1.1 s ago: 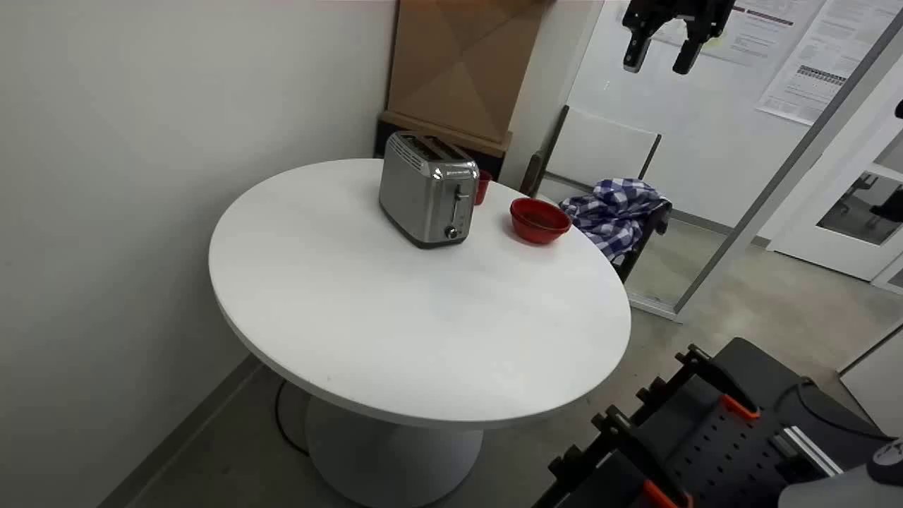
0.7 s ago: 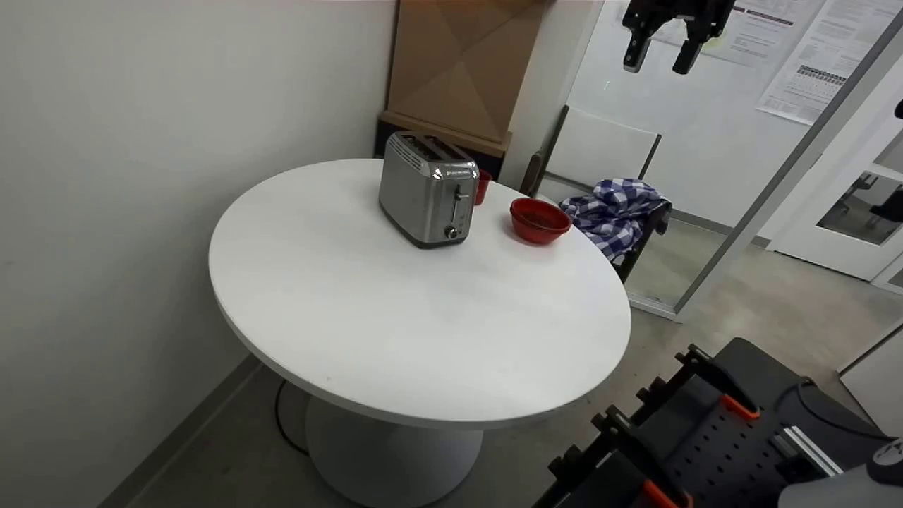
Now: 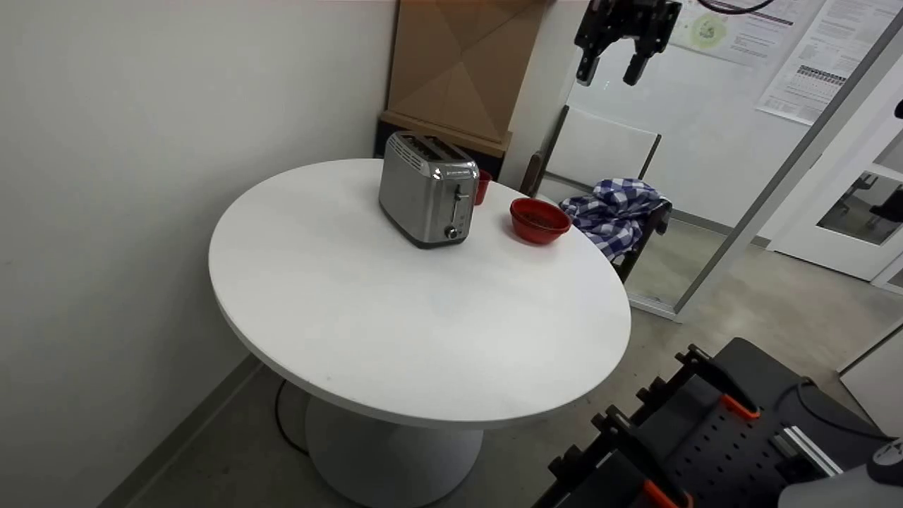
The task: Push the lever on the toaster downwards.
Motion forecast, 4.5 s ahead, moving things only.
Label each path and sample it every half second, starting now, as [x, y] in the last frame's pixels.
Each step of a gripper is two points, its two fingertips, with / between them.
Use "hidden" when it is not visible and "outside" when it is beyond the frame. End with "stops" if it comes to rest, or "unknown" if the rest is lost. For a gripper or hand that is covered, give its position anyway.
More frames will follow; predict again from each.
toaster lever: [461, 196] [461, 196] [461, 196] [461, 196] [461, 198] [459, 207] [457, 216] stops
gripper: [626, 83]/[583, 85] [546, 97]/[507, 102] [499, 131]/[483, 134] [472, 166]/[472, 166] [464, 186]/[464, 186] [463, 197]/[462, 197] [460, 215]/[459, 215] [460, 216]/[460, 217] [472, 201]/[455, 213] [501, 148]/[465, 159]

